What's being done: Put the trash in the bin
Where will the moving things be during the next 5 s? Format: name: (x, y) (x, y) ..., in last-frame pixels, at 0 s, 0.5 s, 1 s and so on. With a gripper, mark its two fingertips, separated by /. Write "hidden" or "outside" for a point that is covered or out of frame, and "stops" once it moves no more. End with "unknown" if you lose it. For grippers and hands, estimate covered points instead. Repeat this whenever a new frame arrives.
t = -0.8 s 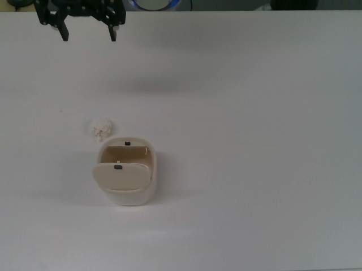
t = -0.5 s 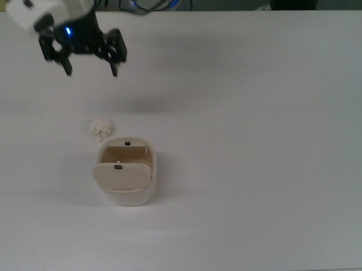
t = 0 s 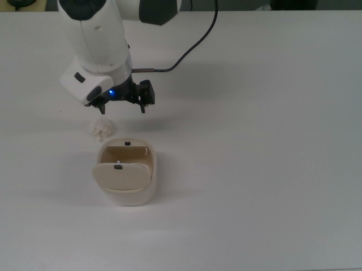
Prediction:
crumpled white paper ball: (101, 129) (101, 129) (101, 129) (104, 129) (105, 129) (101, 122) (104, 126) (113, 141) hidden hidden hidden
gripper: (104, 111)/(141, 110) (102, 121)/(136, 121) (90, 123)/(123, 124) (91, 124)/(123, 125) (98, 126)/(114, 127) (94, 126)/(105, 127) (94, 122)/(106, 124) (117, 151)/(133, 156) (101, 142)/(138, 154) (103, 62)/(144, 66) (90, 25)/(133, 28)

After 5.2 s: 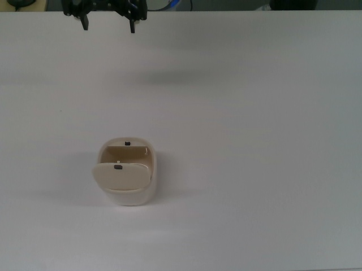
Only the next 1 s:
gripper: (87, 27)/(130, 30) (78, 33)/(121, 36) (77, 33)/(119, 36)

